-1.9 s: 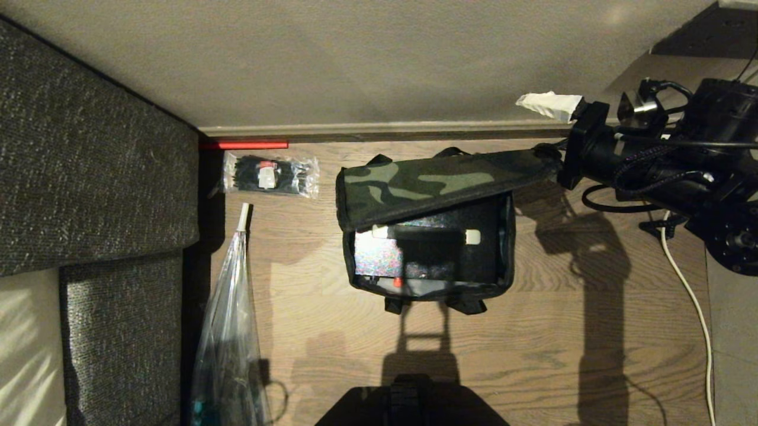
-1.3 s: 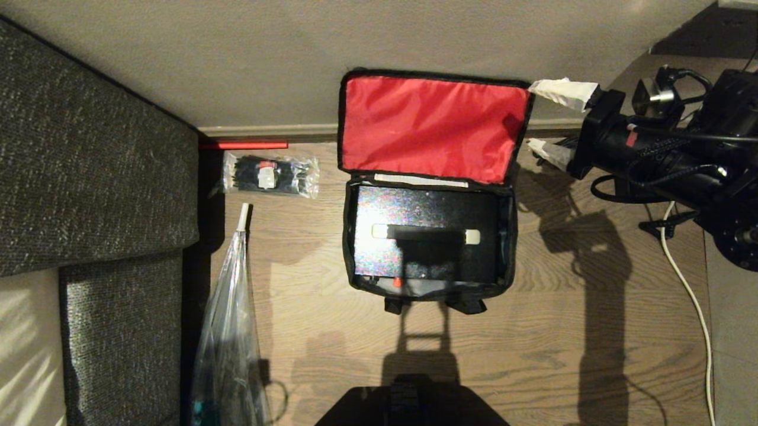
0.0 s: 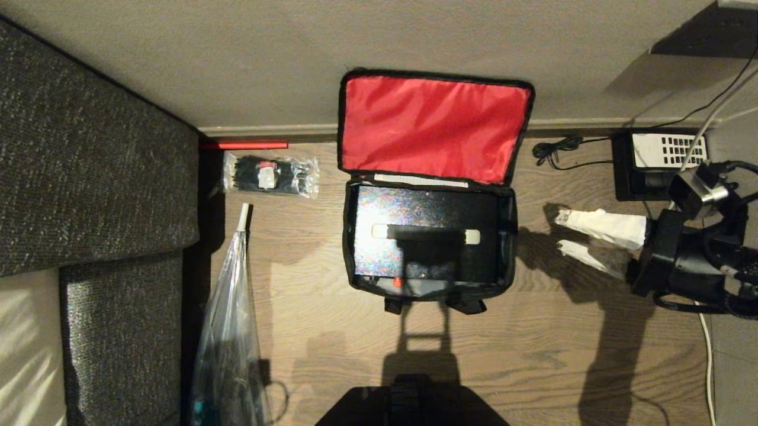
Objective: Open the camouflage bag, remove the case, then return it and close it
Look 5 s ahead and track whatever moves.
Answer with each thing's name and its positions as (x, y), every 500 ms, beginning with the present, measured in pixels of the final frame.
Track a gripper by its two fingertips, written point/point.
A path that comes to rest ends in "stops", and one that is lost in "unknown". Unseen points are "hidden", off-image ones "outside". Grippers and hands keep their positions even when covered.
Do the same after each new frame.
robot's right gripper: (566, 207)/(563, 230) (640, 320)/(640, 320) outside (753, 425)/(754, 425) outside outside stops

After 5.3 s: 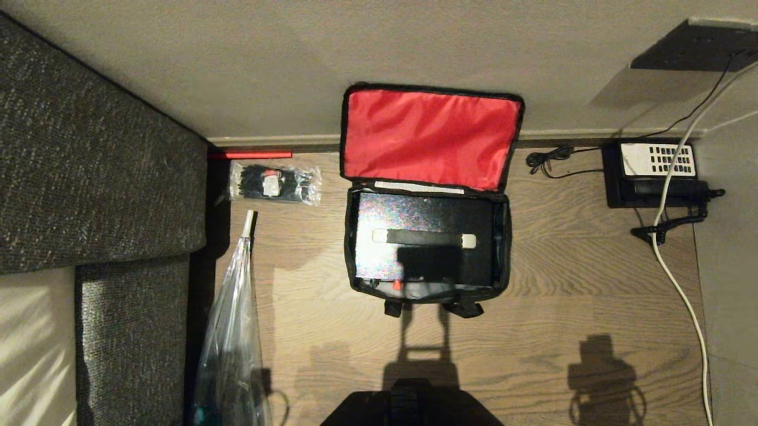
camouflage bag with red lining: (429, 195) (430, 190) (435, 173) (437, 167) (437, 167) (437, 167) (437, 167) (434, 176) (429, 194) (427, 205) (425, 213)
black case with handle: (424, 240) (425, 235) (429, 220) (431, 214) (431, 214) (431, 214) (431, 214) (430, 220) (427, 231) (425, 239) (424, 245)

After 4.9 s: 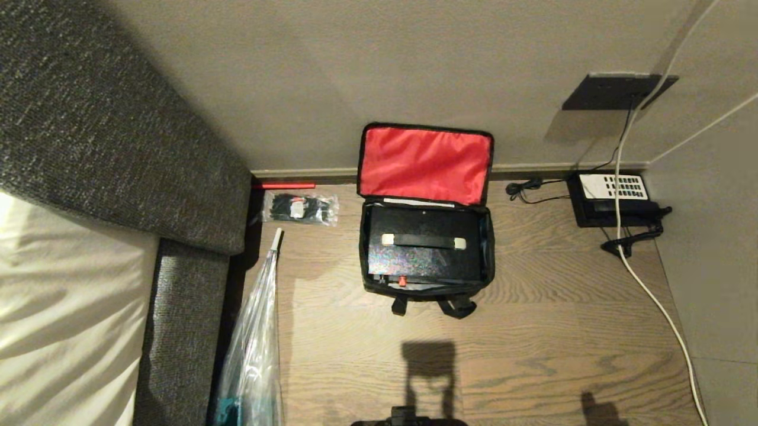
robot's right gripper: outside outside (657, 230)/(659, 229) (477, 238)/(477, 237) (433, 259)/(447, 237) (424, 259)/(446, 227) (434, 237)/(448, 197) (423, 251)/(436, 213) (423, 251)/(437, 216) (427, 237)/(443, 206) (429, 231)/(446, 201)

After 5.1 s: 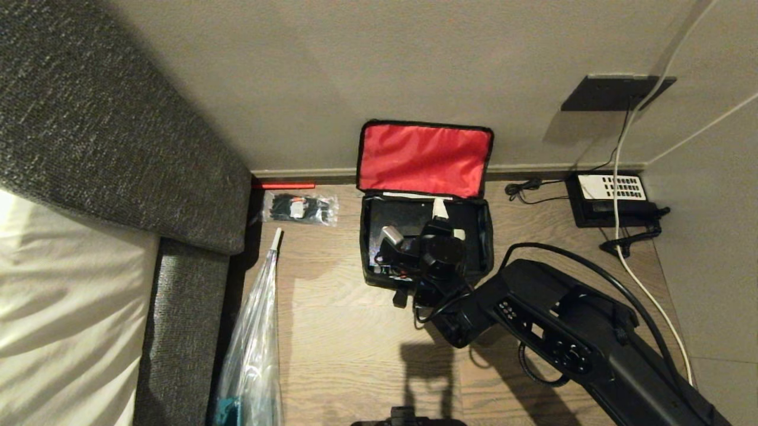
robot's right gripper: (429, 229)/(446, 200) (433, 241)/(449, 213) (437, 246)/(451, 217) (434, 244)/(448, 214) (429, 241)/(443, 211) (433, 231)/(446, 204) (439, 232)/(446, 214) (442, 225)/(443, 224) (441, 223)/(442, 222) (439, 227)/(444, 216) (437, 226)/(446, 206)

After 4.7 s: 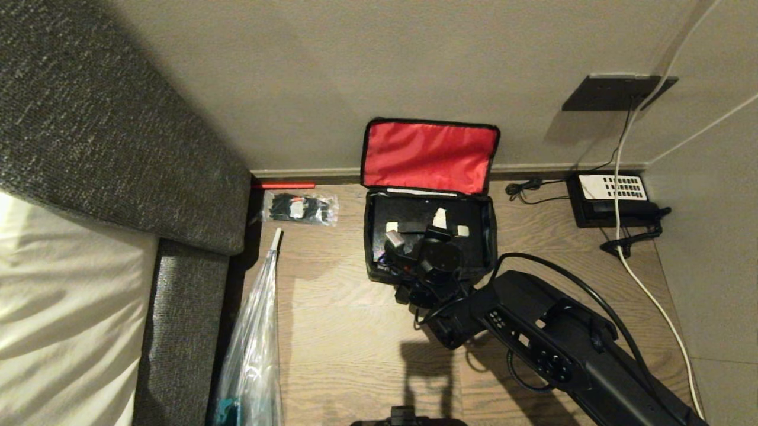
camouflage bag with red lining: (430, 204) (429, 201) (427, 201) (423, 198) (423, 198) (423, 198) (423, 198) (423, 198) (425, 198) (413, 206) (412, 209)
black case with handle: (429, 233) (428, 231) (427, 229) (424, 226) (423, 226) (423, 226) (423, 226) (423, 226) (424, 227) (412, 239) (411, 242)
robot's right gripper: (438, 229)/(445, 213) (436, 227)/(445, 206) (433, 229)/(440, 206) (426, 229)/(431, 206) (428, 228)/(432, 205) (430, 228)/(435, 205) (431, 223)/(433, 214) (431, 219)/(432, 217) (428, 214)/(428, 212) (418, 216)/(419, 214) (420, 224)/(421, 222)

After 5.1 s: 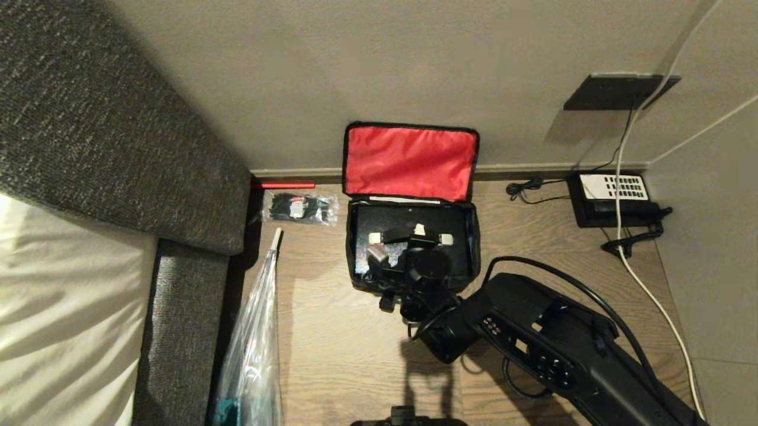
robot's right gripper: (421, 226)/(421, 224) (421, 235)/(424, 224) (418, 234)/(425, 213) (422, 242)/(429, 218) (416, 243)/(426, 210) (419, 238)/(437, 198) (424, 229)/(448, 187) (423, 228)/(447, 186) (423, 231)/(446, 189) (419, 239)/(440, 199) (413, 233)/(426, 197)

